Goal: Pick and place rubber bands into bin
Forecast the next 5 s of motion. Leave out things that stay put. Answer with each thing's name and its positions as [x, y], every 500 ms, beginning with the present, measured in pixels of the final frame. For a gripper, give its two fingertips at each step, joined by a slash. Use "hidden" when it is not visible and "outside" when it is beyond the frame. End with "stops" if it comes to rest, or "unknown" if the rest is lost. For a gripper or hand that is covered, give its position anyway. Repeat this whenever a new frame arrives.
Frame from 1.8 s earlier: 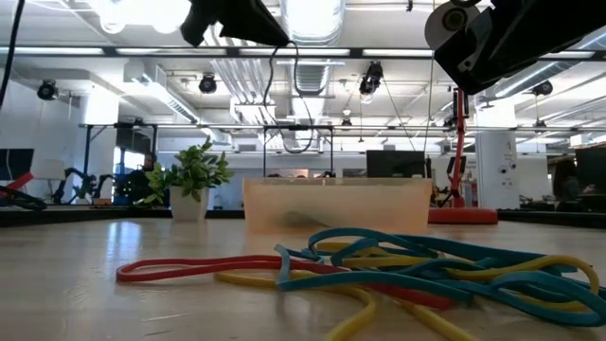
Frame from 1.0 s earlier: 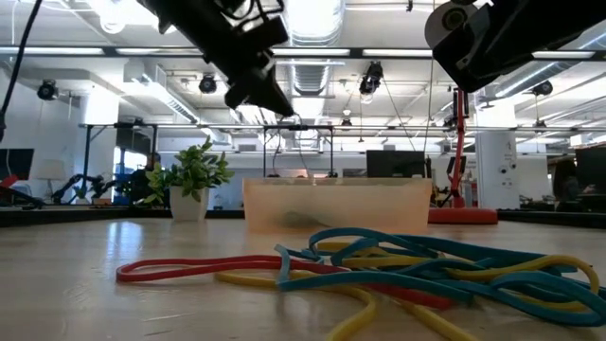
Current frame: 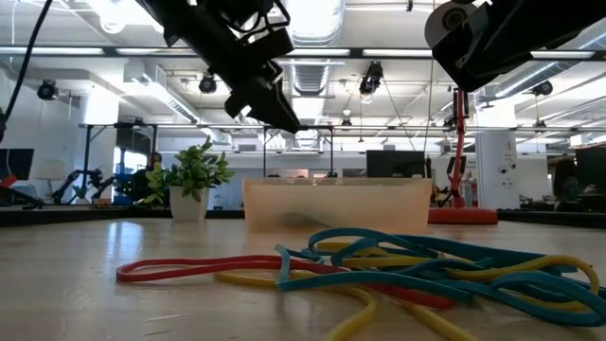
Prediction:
teal rubber band: [437, 251] [437, 251] [437, 251] [437, 251] [437, 251] [437, 251] [458, 255] [493, 262] [495, 226] [430, 160] [359, 139]
robot's left gripper: [294, 123]/[293, 127] [291, 124]/[289, 129] [255, 133]/[239, 131] [245, 99]/[218, 91] [218, 138]/[191, 132] [213, 139]/[185, 133] [216, 139]/[189, 134] [214, 141]/[187, 136] [215, 143]/[188, 138] [231, 142]/[210, 141] [236, 136]/[215, 135]
robot's right gripper: [485, 63]/[472, 72] [486, 63]/[471, 72] [482, 71]/[468, 79] [488, 86]/[473, 96] [478, 170]/[445, 176] [441, 231]/[417, 227] [440, 225]/[420, 224] [440, 279]/[427, 276] [435, 172]/[435, 172] [371, 60]/[371, 60] [346, 93]/[346, 93]

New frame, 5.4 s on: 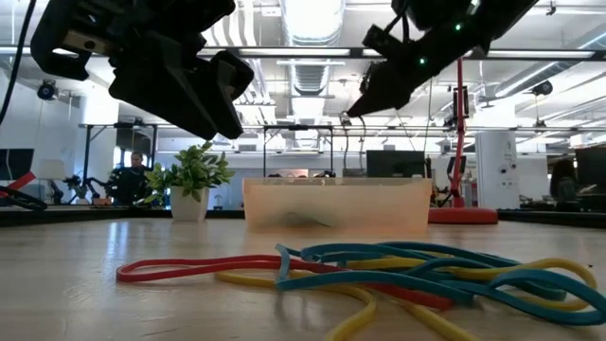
teal rubber band: [371, 275] [371, 275] [371, 275] [371, 275] [371, 275] [371, 275] [375, 273] [380, 271] [341, 221] [296, 104] [294, 127]
teal rubber band: [415, 260] [415, 260] [415, 260] [415, 260] [415, 260] [415, 260] [415, 260] [415, 260] [407, 253] [398, 253] [396, 253]
teal rubber band: [478, 272] [478, 272] [478, 272] [478, 272] [478, 272] [478, 272] [478, 272] [478, 272] [467, 268] [447, 264] [443, 263]
teal rubber band: [511, 294] [511, 294] [511, 294] [511, 294] [511, 294] [511, 294] [511, 294] [511, 294] [490, 289] [413, 276] [398, 273]
red rubber band: [279, 276] [279, 276] [279, 276] [279, 276] [279, 276] [279, 276] [279, 276] [279, 276] [274, 274] [259, 272] [256, 272]
yellow rubber band: [505, 280] [505, 280] [505, 280] [505, 280] [505, 280] [505, 280] [505, 280] [505, 280] [492, 277] [445, 264] [434, 262]
yellow rubber band: [396, 259] [396, 259] [396, 259] [396, 259] [396, 259] [396, 259] [396, 259] [396, 259] [394, 256] [377, 253] [374, 253]
robot's left gripper: [237, 136]/[216, 135] [241, 132]/[220, 131] [250, 121]/[225, 115] [273, 211]/[243, 219] [302, 227]/[273, 240] [297, 237]/[268, 249] [311, 252]/[285, 263] [300, 258]/[299, 258] [287, 146]/[287, 146] [294, 29]/[294, 29] [298, 82]/[298, 82]
robot's right gripper: [348, 118]/[348, 118] [347, 145]/[347, 144] [351, 141]/[348, 143] [386, 124]/[373, 132] [420, 104]/[404, 116] [424, 101]/[409, 111] [428, 99]/[414, 109] [434, 97]/[421, 106] [439, 96]/[427, 105] [435, 101]/[424, 108] [434, 103]/[423, 110]

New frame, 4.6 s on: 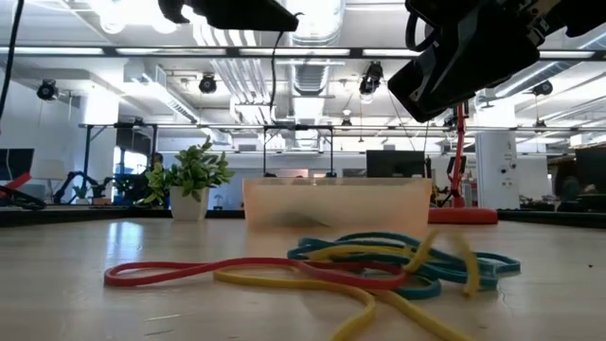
teal rubber band: [287, 81] [295, 138] [301, 169] [307, 168] [313, 161] [306, 170] [307, 170] hidden hidden hidden hidden
robot's left gripper: [295, 30]/[295, 30] [298, 92]/[298, 92] [303, 124]/[303, 124] [305, 128]/[305, 128] [312, 117]/[312, 117] [304, 130]/[304, 130] [305, 129]/[305, 129] [294, 134]/[295, 135] [280, 130]/[278, 127] [216, 152]/[210, 148] [199, 161]/[192, 158]
robot's right gripper: [435, 102]/[424, 109] [430, 104]/[420, 110] [429, 103]/[419, 110] [429, 103]/[419, 110] [425, 106]/[415, 112] [422, 103]/[412, 109] [421, 103]/[412, 109] [421, 103]/[412, 109] [418, 133]/[406, 140] [389, 161]/[366, 176] [356, 208]/[337, 217]

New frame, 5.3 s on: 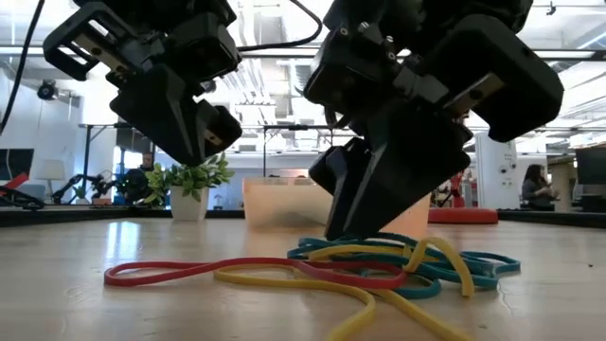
teal rubber band: [396, 253] [398, 253] [398, 241] [401, 245] [404, 250] [405, 252] [405, 252] [405, 252] [408, 256] [409, 254] [408, 223]
teal rubber band: [443, 263] [443, 263] [445, 262] [449, 263] [453, 264] [454, 264] [454, 264] [454, 264] [454, 264] [456, 264] [455, 253]
yellow rubber band: [434, 262] [434, 262] [430, 258] [428, 260] [427, 262] [426, 262] [426, 262] [426, 262] [426, 262] [426, 262] [423, 254]
yellow rubber band: [374, 253] [381, 253] [381, 237] [379, 243] [377, 249] [377, 251] [377, 251] [377, 251] [375, 249] [373, 243] [370, 226]
robot's right gripper: [355, 237]/[339, 243] [366, 252]/[361, 253] [363, 212]/[363, 212] [371, 173]/[371, 173] [382, 205]/[378, 206] [375, 195]/[364, 200] [356, 182]/[340, 191] [350, 228]/[338, 232] [356, 241]/[346, 244] [350, 246]/[350, 246] [356, 193]/[356, 193]

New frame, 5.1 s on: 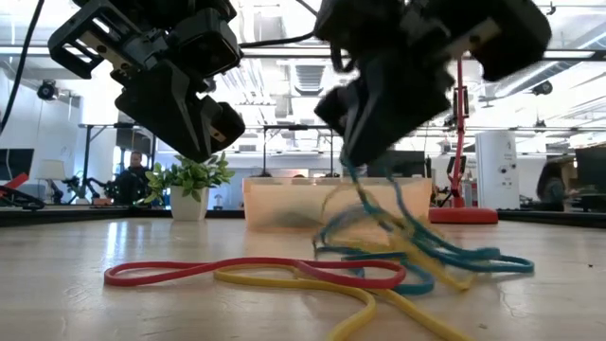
teal rubber band: [407, 216] [393, 129] [378, 41] [385, 55] [386, 95] [349, 131] [348, 156] hidden hidden hidden hidden
teal rubber band: [454, 251] [421, 179] [387, 107] [408, 167] [436, 241] stops
yellow rubber band: [422, 252] [451, 262] [479, 272] [485, 274] stops
yellow rubber band: [369, 223] [372, 172] [374, 122] [396, 177] [417, 242] stops
robot's left gripper: [202, 159]/[196, 155] [203, 159]/[196, 155] [207, 163]/[200, 160] [234, 142]/[228, 138] [244, 131]/[239, 128] [262, 114]/[257, 111] [265, 110]/[260, 106] [273, 109]/[269, 106] [273, 110]/[268, 107] [272, 112]/[268, 109] [257, 104]/[251, 100]
robot's right gripper: [351, 167]/[351, 167] [334, 38]/[333, 39] outside [385, 36]/[385, 36] [357, 36]/[357, 36] [339, 85]/[339, 85] [345, 125]/[345, 125] [347, 141]/[347, 141] [355, 152]/[354, 152] [401, 127]/[392, 133] [443, 128]/[431, 135]

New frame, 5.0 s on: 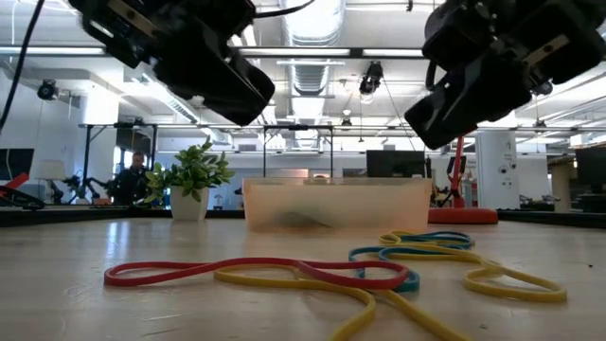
red rubber band: [256, 272] [256, 272] [256, 272] [256, 272] [256, 272] [256, 273] [263, 268] [287, 232] [304, 182] [316, 125] [311, 57]
yellow rubber band: [347, 303] [347, 303] [347, 303] [347, 303] [347, 303] [347, 304] [347, 298] [350, 274] [355, 282] [362, 290] [369, 296]
robot's left gripper: [257, 104]/[251, 100] [226, 112]/[215, 107] [290, 234]/[280, 233] [296, 232]/[284, 231] [302, 246]/[290, 246] [305, 263]/[293, 264] [313, 264]/[312, 264] [331, 148]/[331, 148] [335, 107]/[335, 107] [327, 17]/[327, 17] [319, 14]/[319, 14]
robot's right gripper: [443, 128]/[431, 135] [437, 117]/[427, 123] [454, 101]/[442, 108] [454, 98]/[442, 105] [454, 98]/[442, 105] [455, 100]/[443, 106] [455, 100]/[443, 107] [460, 109]/[448, 115] [459, 108]/[447, 114] [462, 112]/[450, 119] [462, 112]/[449, 118]

